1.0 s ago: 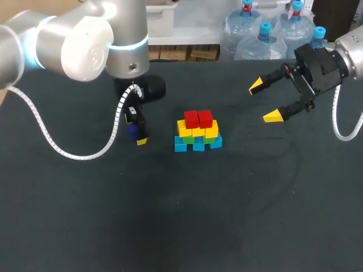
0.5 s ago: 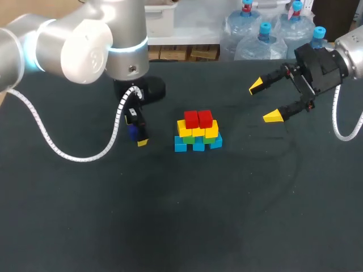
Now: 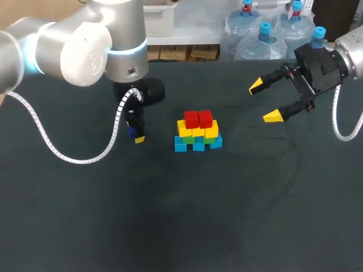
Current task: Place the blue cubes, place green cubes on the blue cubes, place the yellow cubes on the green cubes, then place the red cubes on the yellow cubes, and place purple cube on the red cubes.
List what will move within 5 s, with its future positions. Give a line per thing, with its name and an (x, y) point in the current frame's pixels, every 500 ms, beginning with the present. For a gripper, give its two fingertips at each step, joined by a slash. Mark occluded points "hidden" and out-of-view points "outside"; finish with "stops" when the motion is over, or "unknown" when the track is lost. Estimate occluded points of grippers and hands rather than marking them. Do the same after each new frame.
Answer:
purple cube: (134, 131) (139, 126) (154, 105) (173, 100) (185, 102) (190, 100) (194, 100) (196, 103) stops
robot's left gripper: (133, 128)/(139, 141) (138, 127)/(140, 134) (152, 103)/(153, 112) (173, 95)/(174, 105) (185, 100)/(185, 110) (189, 98)/(190, 108) (194, 100)/(195, 109) (196, 103)/(197, 112) stops

